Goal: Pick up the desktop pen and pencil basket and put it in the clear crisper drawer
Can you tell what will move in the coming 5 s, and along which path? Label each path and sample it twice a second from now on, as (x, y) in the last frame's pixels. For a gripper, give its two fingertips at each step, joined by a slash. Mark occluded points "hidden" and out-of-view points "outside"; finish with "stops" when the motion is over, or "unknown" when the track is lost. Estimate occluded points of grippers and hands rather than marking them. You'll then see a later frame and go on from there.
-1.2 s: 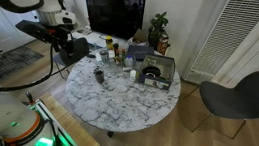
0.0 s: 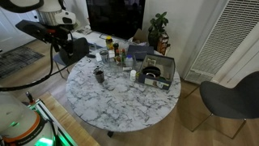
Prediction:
dark mesh pen basket: (100, 77) (100, 77) (100, 77) (100, 77) (100, 77) (100, 77) (100, 77) (100, 77) (100, 77) (100, 75) (99, 71)
gripper: (72, 59)/(60, 52) (83, 60)/(70, 57) (96, 62)/(83, 60) (105, 63)/(94, 62) (107, 64)/(95, 62) (108, 67)/(97, 65) (110, 70)/(100, 68) (111, 72)/(103, 71) (107, 74)/(104, 73) (104, 74)/(104, 74) (104, 69)/(104, 69)

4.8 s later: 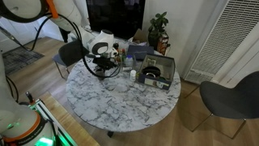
dark mesh pen basket: (100, 74) (97, 65) (100, 47) (107, 48) (112, 51) (114, 56) (115, 62) (115, 64) stops
gripper: (105, 72)/(104, 72) (101, 62)/(101, 62) (105, 47)/(105, 47) (114, 46)/(114, 46) (116, 52)/(116, 52) (119, 58)/(119, 58) (117, 61)/(117, 61) (117, 63)/(117, 63) (117, 63)/(117, 62) (119, 64)/(117, 62) (122, 61)/(115, 58)

